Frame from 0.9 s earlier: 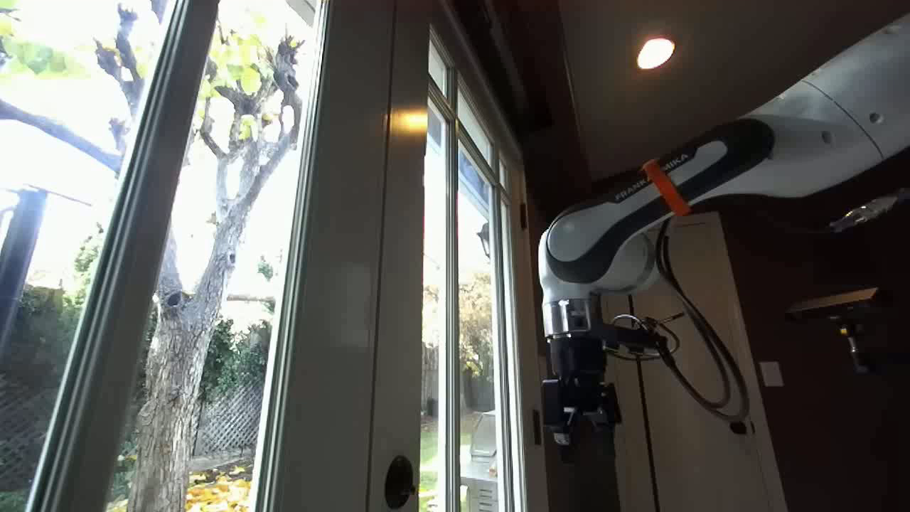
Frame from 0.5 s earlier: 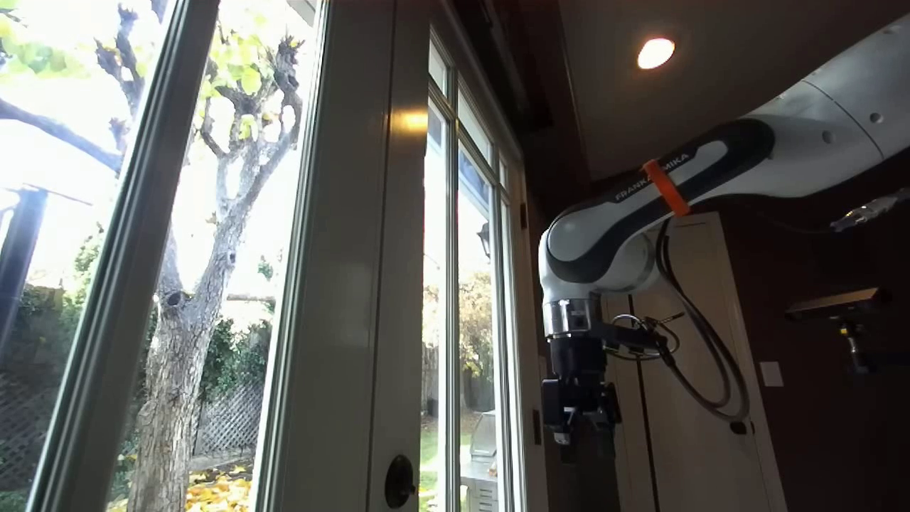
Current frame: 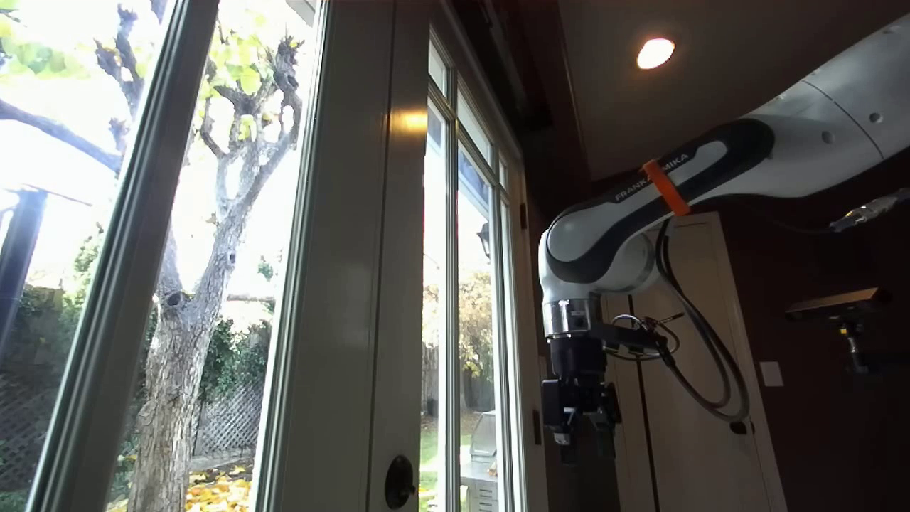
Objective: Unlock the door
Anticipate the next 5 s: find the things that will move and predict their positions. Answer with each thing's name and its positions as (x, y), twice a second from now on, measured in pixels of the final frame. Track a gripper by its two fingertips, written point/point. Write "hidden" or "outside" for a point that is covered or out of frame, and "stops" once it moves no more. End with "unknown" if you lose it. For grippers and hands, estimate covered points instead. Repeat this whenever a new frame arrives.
gripper: (610, 456)/(574, 464) (609, 452)/(573, 462) (545, 394)/(513, 424) (527, 382)/(508, 428) (519, 385)/(501, 432) (497, 404)/(490, 461) (460, 412)/(458, 475) (456, 419)/(453, 481) (453, 443)/(444, 509) (431, 447)/(420, 486) (415, 454)/(403, 494)

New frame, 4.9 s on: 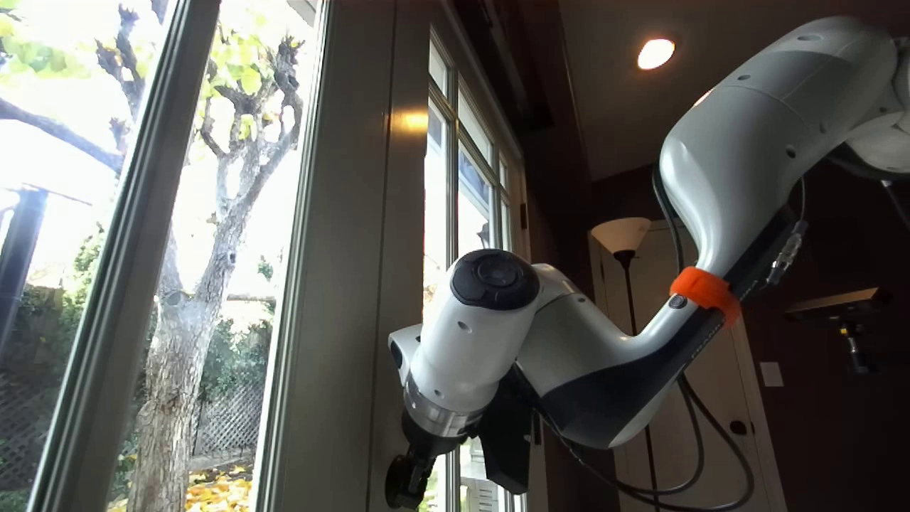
gripper: (417, 451)/(405, 491) (411, 460)/(401, 491) (409, 470)/(402, 490) (405, 482)/(403, 489) (408, 481)/(405, 486) (410, 481)/(407, 482) (413, 481)/(410, 480) (415, 483)/(412, 480) (416, 484)/(413, 479) (435, 483)/(422, 465) (459, 487)/(436, 483)

